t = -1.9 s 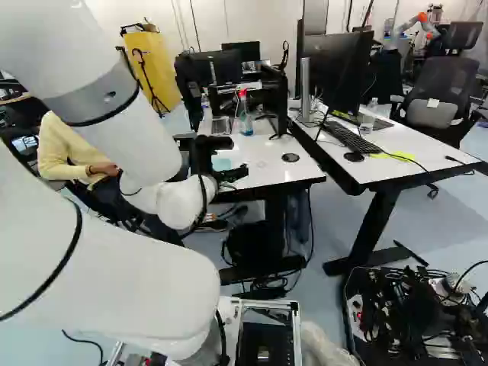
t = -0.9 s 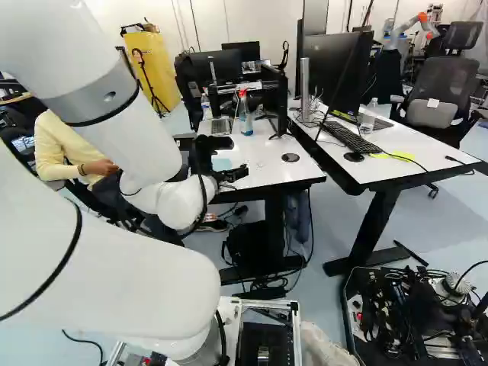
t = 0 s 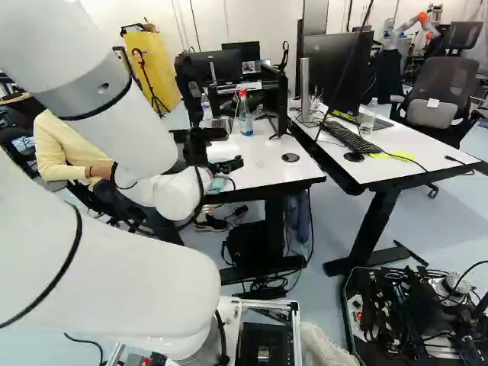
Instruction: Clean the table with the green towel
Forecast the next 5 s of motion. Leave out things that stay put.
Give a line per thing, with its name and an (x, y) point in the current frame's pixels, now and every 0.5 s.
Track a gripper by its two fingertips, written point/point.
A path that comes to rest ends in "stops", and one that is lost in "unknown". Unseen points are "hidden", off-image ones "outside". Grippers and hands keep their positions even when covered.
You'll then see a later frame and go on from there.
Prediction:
robot's right gripper: (205, 160)/(239, 159) (202, 163)/(235, 162) (199, 166)/(231, 163) (197, 165)/(228, 162) (195, 166)/(225, 163) (195, 169)/(225, 165) (195, 170)/(225, 167) (195, 172)/(225, 169) (200, 173)/(222, 170) (208, 172)/(214, 171) (208, 170)/(214, 169)

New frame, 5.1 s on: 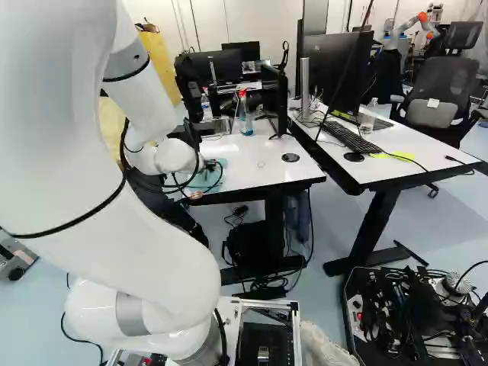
green towel: (207, 175) (210, 172) (214, 170) (215, 167) (221, 166) (227, 164) (230, 163) (232, 161) (234, 160) (235, 163) (236, 166)
robot's right gripper: (208, 169)/(213, 169) (210, 163)/(216, 163) (214, 161)/(220, 160) (215, 160)/(221, 160) (220, 159)/(226, 159) (227, 157)/(233, 157) (232, 154)/(238, 154) (235, 152)/(241, 152) (235, 150)/(241, 150) (236, 155)/(241, 155) (237, 157)/(242, 157)

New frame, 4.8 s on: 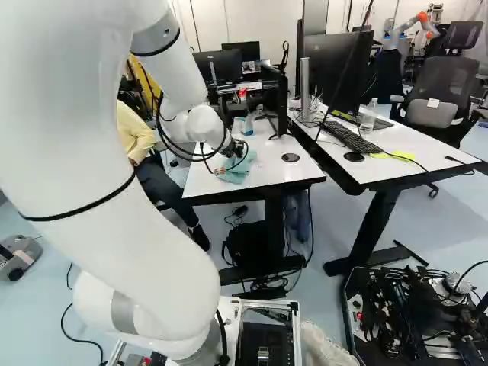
green towel: (236, 166) (236, 166) (236, 169) (235, 171) (235, 172) (237, 174) (247, 172) (256, 171) (259, 169) (251, 168) (243, 167)
robot's right gripper: (236, 157)/(242, 157) (236, 158)/(242, 158) (236, 161)/(242, 161) (236, 165)/(242, 165) (236, 166)/(241, 166) (238, 168)/(244, 168) (249, 170)/(255, 170) (261, 167)/(266, 168) (262, 162)/(268, 162) (252, 159)/(257, 160) (242, 162)/(248, 163)

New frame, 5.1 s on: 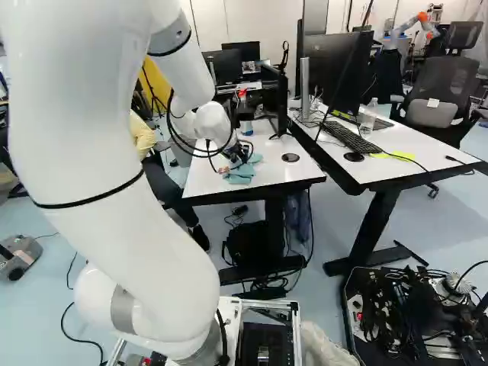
green towel: (242, 169) (246, 174) (254, 176) (263, 171) (261, 165) (253, 162) (244, 166) (239, 169) (229, 173) (230, 171) (231, 169)
robot's right gripper: (241, 164)/(246, 164) (245, 169)/(251, 169) (257, 169)/(262, 170) (266, 165)/(272, 166) (262, 159)/(267, 160) (252, 157)/(257, 158) (243, 161)/(248, 162) (239, 161)/(245, 161) (228, 164)/(234, 164) (226, 166)/(232, 166) (227, 162)/(233, 162)

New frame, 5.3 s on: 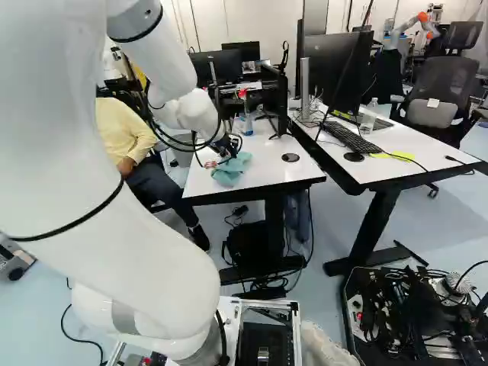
green towel: (231, 168) (232, 167) (233, 167) (232, 171) (231, 174) (231, 176) (234, 177) (246, 176) (258, 172) (255, 168) (252, 165)
robot's right gripper: (232, 158)/(237, 158) (234, 157)/(239, 158) (233, 158)/(239, 158) (233, 163)/(238, 163) (232, 167)/(238, 168) (232, 170)/(237, 171) (237, 170)/(243, 171) (249, 169)/(254, 170) (260, 165)/(266, 166) (263, 160)/(268, 161) (253, 159)/(258, 159)

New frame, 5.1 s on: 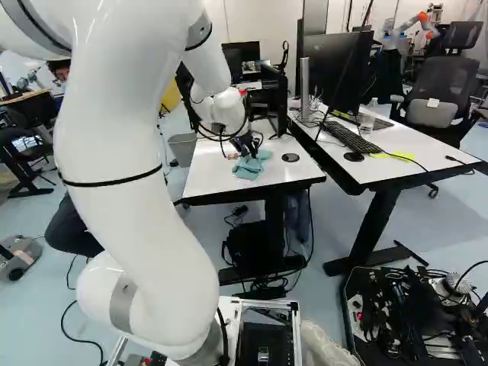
green towel: (251, 164) (248, 168) (246, 172) (256, 170) (259, 167) (254, 165) (247, 165) (238, 168) (226, 173) (230, 168) (234, 164)
robot's right gripper: (251, 159)/(256, 160) (242, 162)/(247, 163) (249, 166)/(255, 167) (260, 165)/(266, 167) (262, 160)/(267, 161) (252, 160)/(258, 161) (250, 157)/(255, 158) (239, 155)/(245, 156) (227, 163)/(232, 163) (226, 163)/(231, 163) (234, 156)/(240, 157)

